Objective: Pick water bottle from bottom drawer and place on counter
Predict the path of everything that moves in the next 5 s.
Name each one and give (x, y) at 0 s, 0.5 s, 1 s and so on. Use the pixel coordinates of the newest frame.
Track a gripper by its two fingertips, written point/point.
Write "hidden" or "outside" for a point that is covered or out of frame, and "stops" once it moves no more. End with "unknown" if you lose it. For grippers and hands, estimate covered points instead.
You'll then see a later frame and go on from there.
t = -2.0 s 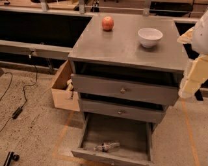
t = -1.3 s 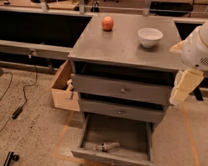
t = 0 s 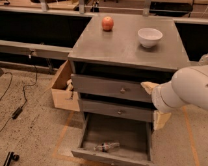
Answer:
robot gripper with yellow fingers: (141, 84)/(156, 129) (141, 88)/(155, 132) (139, 100)/(153, 139) (132, 111)/(148, 146) (125, 117)/(139, 149) (124, 119)/(137, 152) (120, 122)/(132, 153) (113, 126)/(124, 156) (108, 129)/(119, 157) (109, 127)/(120, 153) (109, 126)/(120, 151)

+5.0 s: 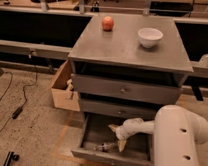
clear plastic water bottle: (108, 147) (108, 147) (107, 147) (107, 147) (106, 146) (106, 142) (111, 137) (121, 133) (130, 137) (131, 133) (143, 121)
robot gripper with yellow fingers: (109, 126)/(120, 151) (107, 127)/(117, 152) (106, 129)/(114, 153) (104, 132)/(112, 153) (104, 135)/(109, 150) (107, 136)/(109, 146) (113, 131)/(115, 140) (124, 127)/(123, 137) (134, 132)/(132, 143) (135, 127)/(134, 139) (147, 114)/(145, 129)

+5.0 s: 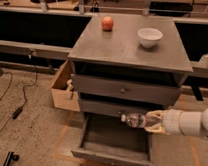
clear plastic water bottle: (143, 121) (151, 118) (156, 107) (161, 87) (160, 72) (155, 59) (151, 46) (146, 44) (146, 42) (150, 49) (152, 52)
robot gripper with yellow fingers: (147, 114)/(145, 129) (155, 111)/(153, 126) (160, 100)/(158, 115) (166, 80)/(165, 95) (165, 65)/(164, 79) (160, 51)/(159, 66) (155, 38)/(155, 52) (150, 36)/(149, 50) (150, 33)/(150, 48) (155, 24)/(155, 59) (159, 21)/(158, 63)

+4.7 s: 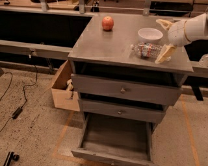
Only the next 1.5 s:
robot gripper with yellow fingers: (157, 21)/(156, 63) (160, 22)/(160, 64) (164, 23)/(163, 65) (167, 24)/(165, 66)

